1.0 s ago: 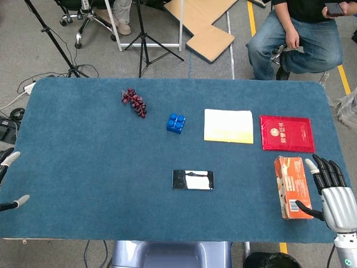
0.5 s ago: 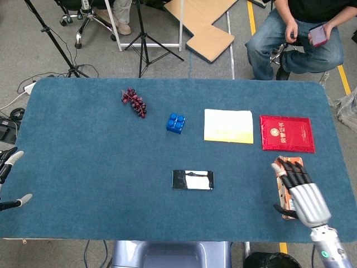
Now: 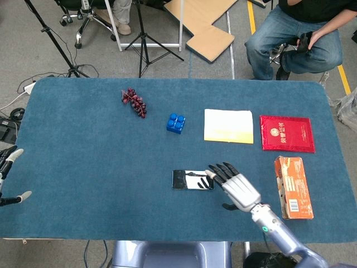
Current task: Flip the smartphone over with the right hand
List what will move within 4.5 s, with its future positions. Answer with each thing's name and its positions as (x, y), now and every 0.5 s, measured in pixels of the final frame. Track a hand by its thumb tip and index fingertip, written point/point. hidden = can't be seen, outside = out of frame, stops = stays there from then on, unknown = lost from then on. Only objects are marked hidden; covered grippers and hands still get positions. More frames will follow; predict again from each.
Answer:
light blue smartphone: (193, 180) (193, 180) (193, 180) (193, 179) (192, 178) (186, 185) (186, 190) (189, 180) stops
left robot hand: (31, 192)/(23, 150) (35, 192)/(28, 150) (38, 191)/(32, 149) stops
right robot hand: (223, 205)/(206, 171) (202, 200)/(184, 169) (197, 193)/(181, 166) (194, 190)/(179, 167) (193, 188)/(178, 168) (188, 196)/(174, 176) (189, 198)/(179, 183) (200, 179)/(190, 168) (209, 168)/(199, 150) (229, 175)/(222, 137)

